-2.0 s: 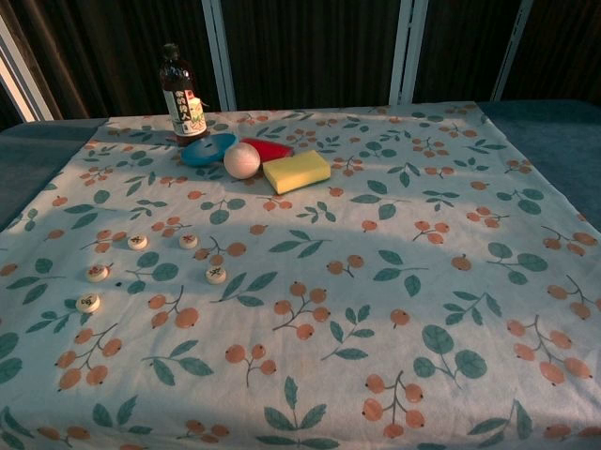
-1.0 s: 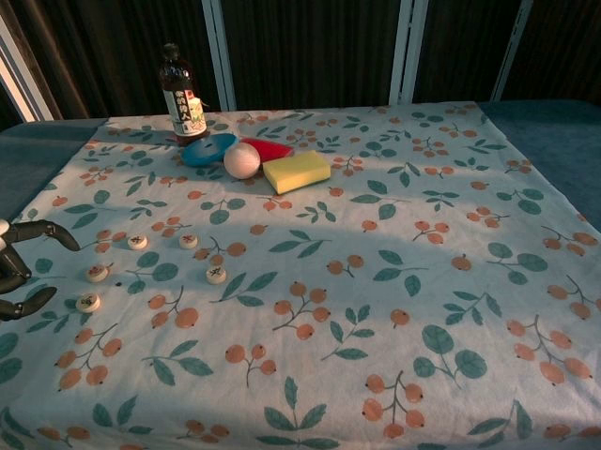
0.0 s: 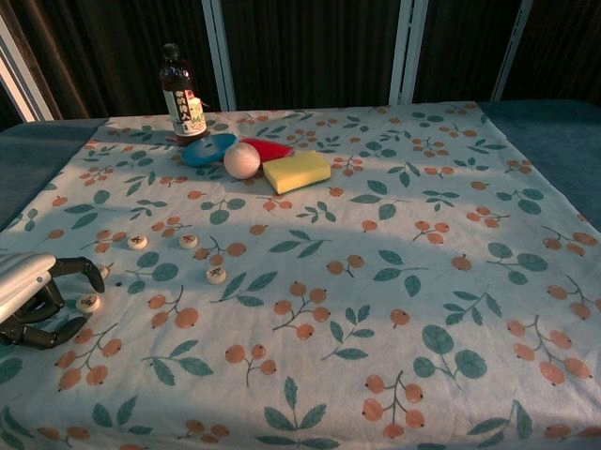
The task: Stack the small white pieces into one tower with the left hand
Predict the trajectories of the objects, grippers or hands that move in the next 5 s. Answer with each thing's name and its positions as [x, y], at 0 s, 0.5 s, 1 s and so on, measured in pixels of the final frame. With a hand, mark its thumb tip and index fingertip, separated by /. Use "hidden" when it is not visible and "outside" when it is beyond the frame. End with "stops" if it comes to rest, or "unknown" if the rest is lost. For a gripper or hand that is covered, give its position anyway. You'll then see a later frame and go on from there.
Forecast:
small white chess piece: [88, 303] [86, 305] [82, 261] [89, 259] [91, 263] [93, 266] [95, 266] hidden hidden [95, 266] [95, 266]
left robot hand: [84, 320]/[101, 291] [87, 316]/[100, 297] [83, 273]/[95, 252] [90, 271]/[101, 251] [92, 274]/[103, 256] [93, 277]/[104, 257] [107, 277]/[121, 254] [146, 282]/[162, 257] [198, 289]/[213, 261] [210, 289]/[224, 266] [201, 278]/[214, 260]

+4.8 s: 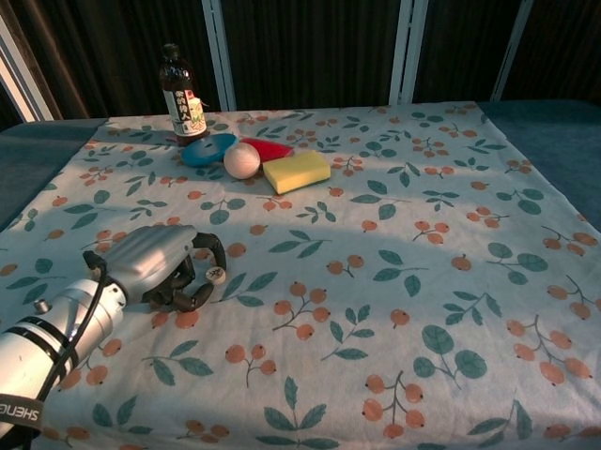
small white chess piece: [216, 276] [193, 256] [125, 244] [104, 252] [96, 255] [94, 259] stops
left robot hand: [210, 286]/[224, 269] [187, 267]/[199, 247] [120, 254]/[132, 236] [100, 262]/[112, 244] [91, 264]/[103, 247] [89, 267]/[101, 250] [93, 259]/[110, 233] [113, 222]/[128, 199] [124, 227]/[137, 207] [131, 242]/[142, 224] [135, 247]/[145, 230]

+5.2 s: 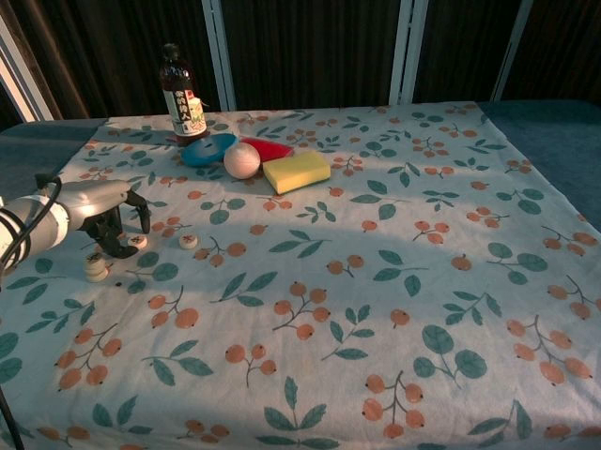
small white chess piece: [137, 242] [136, 242] [137, 227] [94, 233] [97, 246] [94, 248] [97, 252] [97, 252] [97, 252] hidden hidden
left robot hand: [136, 249]/[146, 233] [136, 250]/[143, 234] [136, 235]/[145, 219] [92, 243]/[103, 227] [94, 255]/[106, 239] [90, 257]/[103, 240] [100, 252]/[119, 230] [139, 224]/[156, 201] [158, 234]/[171, 214] [180, 247]/[191, 226] [185, 253]/[194, 232]

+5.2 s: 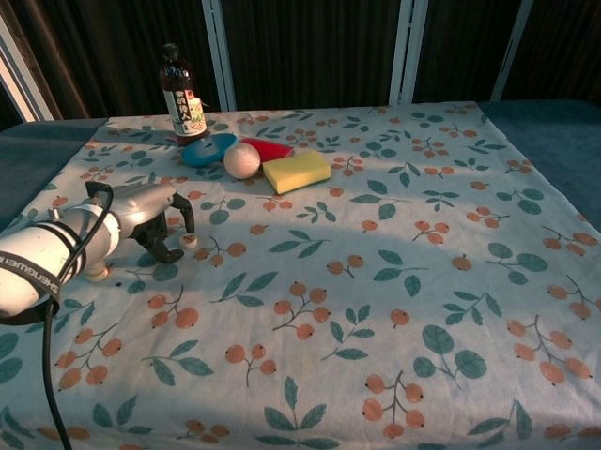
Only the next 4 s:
small white chess piece: [189, 241] [187, 244] [185, 237] [142, 234] [89, 233] [88, 244] [92, 246] stops
left robot hand: [182, 252]/[191, 233] [183, 253]/[189, 236] [181, 246]/[187, 229] [137, 244]/[146, 226] [84, 244]/[94, 225] [82, 252]/[92, 234] [84, 253]/[99, 233] [64, 234]/[88, 204] [36, 207]/[67, 163]

